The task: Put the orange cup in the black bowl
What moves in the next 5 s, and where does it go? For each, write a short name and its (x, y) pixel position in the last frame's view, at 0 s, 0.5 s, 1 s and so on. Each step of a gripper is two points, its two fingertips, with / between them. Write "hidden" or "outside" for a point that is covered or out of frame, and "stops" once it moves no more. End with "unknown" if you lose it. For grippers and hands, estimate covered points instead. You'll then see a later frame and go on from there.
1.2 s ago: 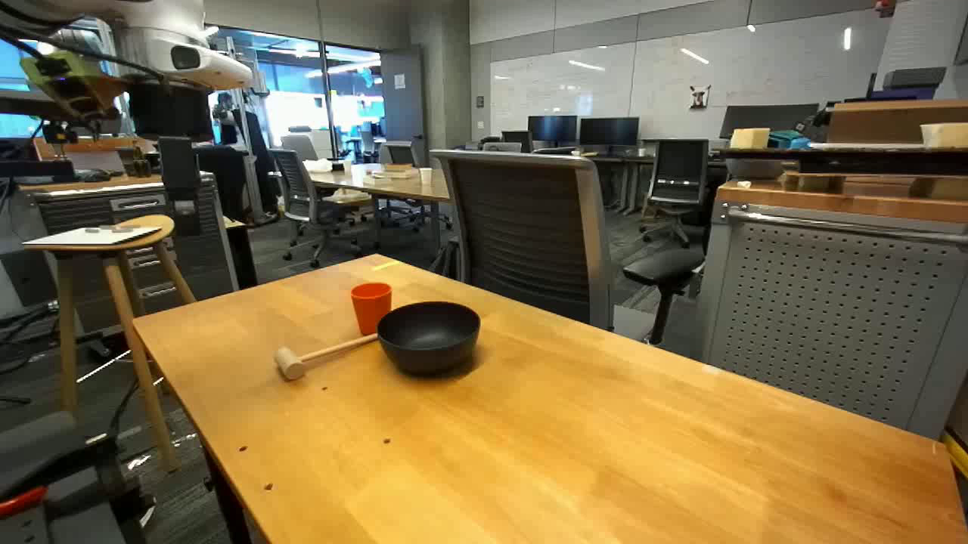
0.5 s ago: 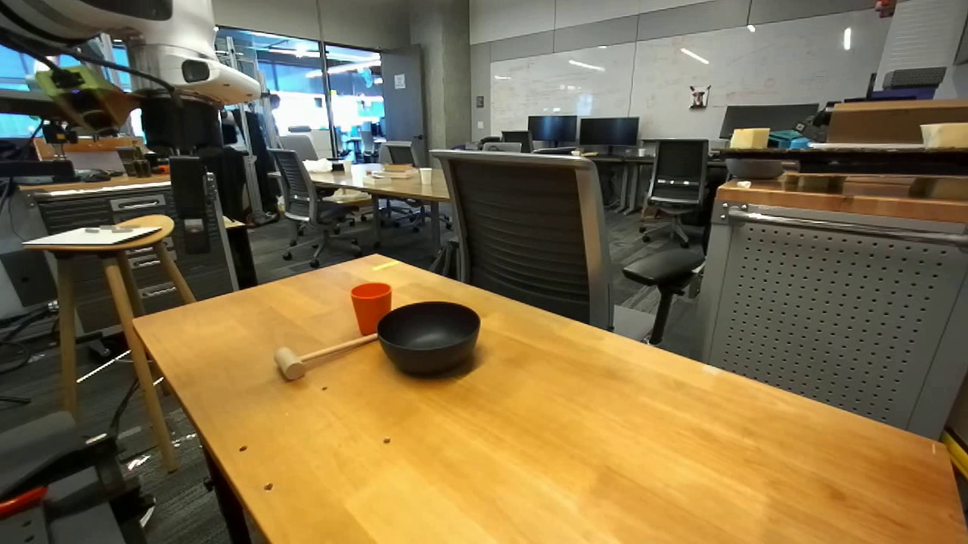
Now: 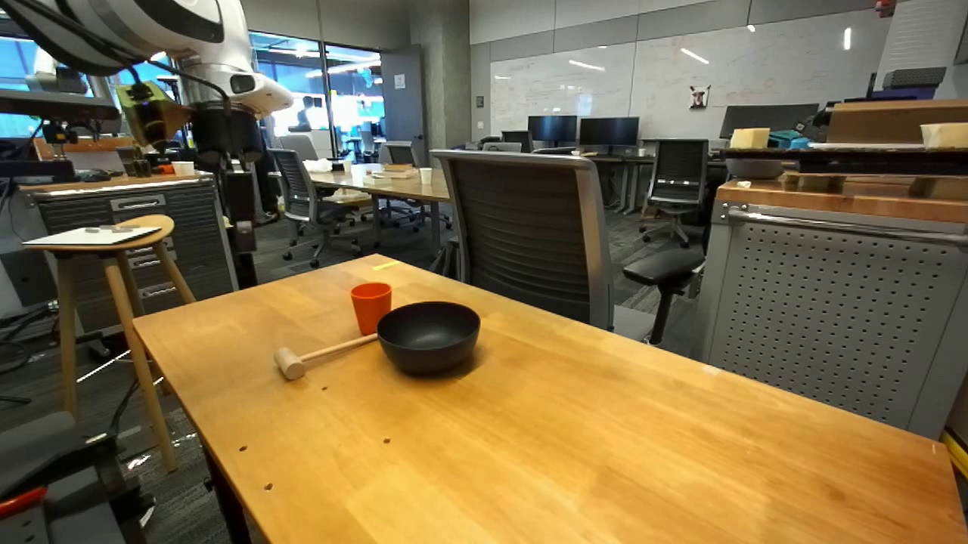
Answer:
orange cup: (372, 308) (372, 308) (372, 308) (372, 308) (372, 308) (372, 308) (371, 307) (383, 294) (401, 277) (414, 275) (417, 317)
gripper: (251, 251)/(250, 252) (315, 252)/(313, 253) (370, 271)/(353, 277) (391, 264)/(362, 274) (386, 279)/(354, 282) (371, 299)/(342, 299) (362, 304)/(352, 304) (368, 300)/(365, 300) (398, 254)/(396, 255) (409, 275)/(408, 276) (413, 314)/(412, 314)

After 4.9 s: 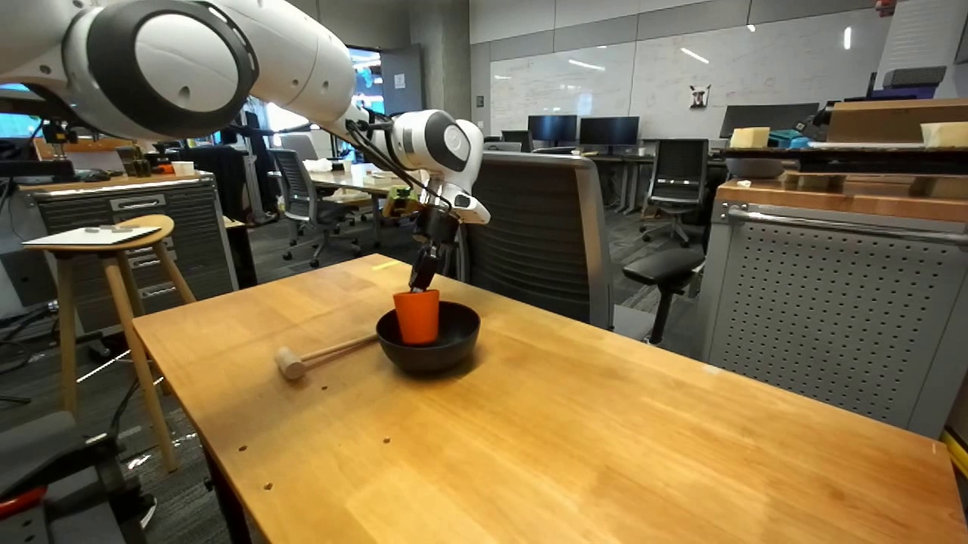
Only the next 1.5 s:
gripper: (413, 312)/(412, 312) (414, 304)/(407, 303) (415, 251)/(401, 253) (411, 195)/(392, 202)

